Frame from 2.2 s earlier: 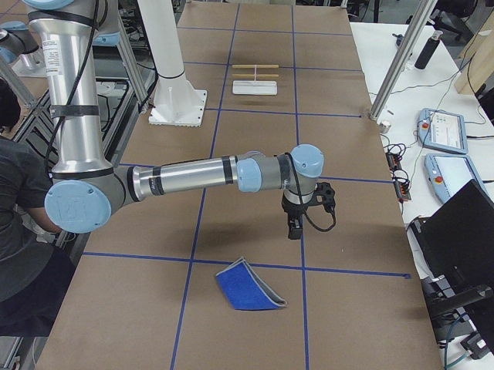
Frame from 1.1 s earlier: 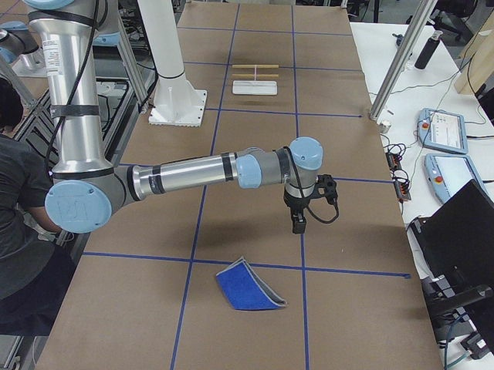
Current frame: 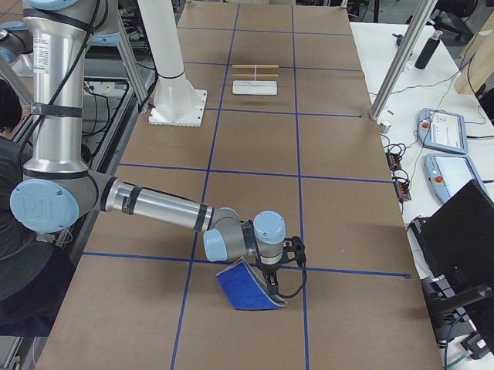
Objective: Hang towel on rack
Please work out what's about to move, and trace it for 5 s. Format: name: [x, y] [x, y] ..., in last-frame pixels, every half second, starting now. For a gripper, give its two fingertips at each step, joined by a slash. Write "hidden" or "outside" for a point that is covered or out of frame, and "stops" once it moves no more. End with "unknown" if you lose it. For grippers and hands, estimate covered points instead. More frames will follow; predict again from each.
blue towel: [247, 288] [247, 288] [248, 288] [257, 278] [274, 258] [289, 236] [289, 186] [288, 136] [286, 108] [282, 95] [278, 81]
robot's left gripper: outside outside outside outside outside outside outside [298, 12]/[296, 15] [296, 35]/[297, 37] [290, 58]/[296, 60] [286, 71]/[296, 71]
robot's right gripper: [266, 264]/[272, 289] [259, 280]/[265, 306] [259, 290]/[262, 307] [262, 296]/[262, 297] [272, 278]/[273, 279] [298, 226]/[299, 227] [303, 159]/[304, 159] [295, 115]/[295, 115] [288, 93]/[288, 93] [281, 81]/[281, 82] [278, 71]/[278, 71]

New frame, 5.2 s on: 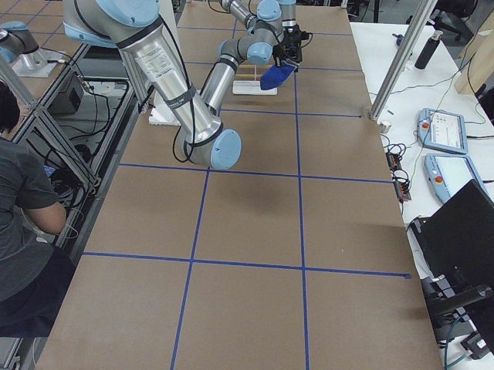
blue towel: [276, 76] [276, 75] [275, 74] [274, 73] [272, 73] [271, 73] [271, 73] [271, 75] [272, 89] [270, 86] [267, 79]
robot's left gripper: [283, 73]/[295, 73] [275, 80]/[287, 81] [271, 82]/[284, 83] [272, 81]/[284, 82] [272, 81]/[283, 81] [273, 81]/[282, 82] [274, 82]/[279, 83] [277, 82]/[277, 82] [277, 81]/[278, 81] [277, 79]/[278, 79] [271, 65]/[272, 65]
robot's right gripper: [278, 67]/[278, 68] [280, 63]/[280, 63] [279, 62]/[279, 63] [275, 62]/[275, 63] [273, 62]/[274, 63] [273, 61]/[274, 62] [273, 62]/[274, 62] [273, 62]/[274, 63] [274, 56]/[276, 69] [276, 62]/[278, 80] [295, 85]/[295, 102]

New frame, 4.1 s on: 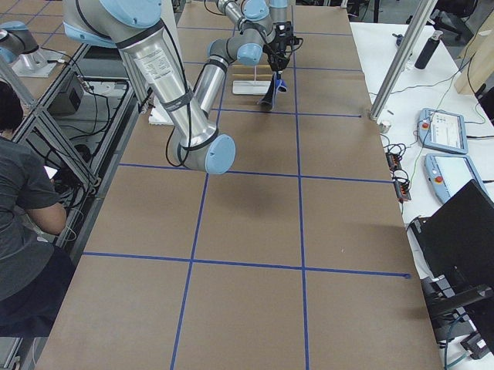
blue towel: [272, 92] [270, 85] [267, 78] [264, 71] [266, 69] [268, 67] [268, 70] [268, 76] stops
robot's left gripper: [278, 81]/[278, 81] [277, 77]/[277, 77] [270, 61]/[270, 61] [271, 54]/[271, 54] [273, 50]/[274, 50] [272, 45]/[272, 45] [272, 49]/[275, 49] [274, 48]/[285, 48] [286, 35]/[292, 38] [293, 16]/[292, 24] outside/[282, 7]
robot's right gripper: [274, 56]/[276, 70] [280, 66]/[281, 84] [299, 91]/[299, 108] [316, 129]/[319, 146] [320, 166]/[329, 184] [316, 186]/[327, 204] [314, 190]/[325, 209] [314, 194]/[324, 213] [302, 220]/[309, 243] [286, 240]/[291, 265] [285, 242]/[289, 268]

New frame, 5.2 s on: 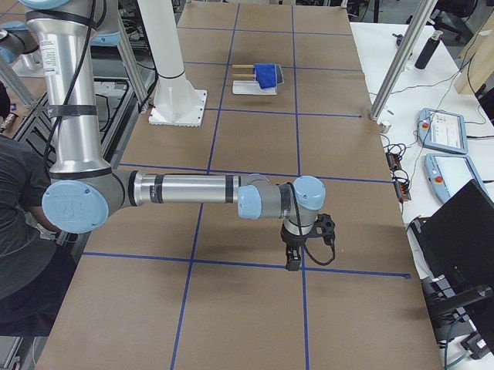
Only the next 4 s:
robot's left gripper: outside/[278, 6] outside stops

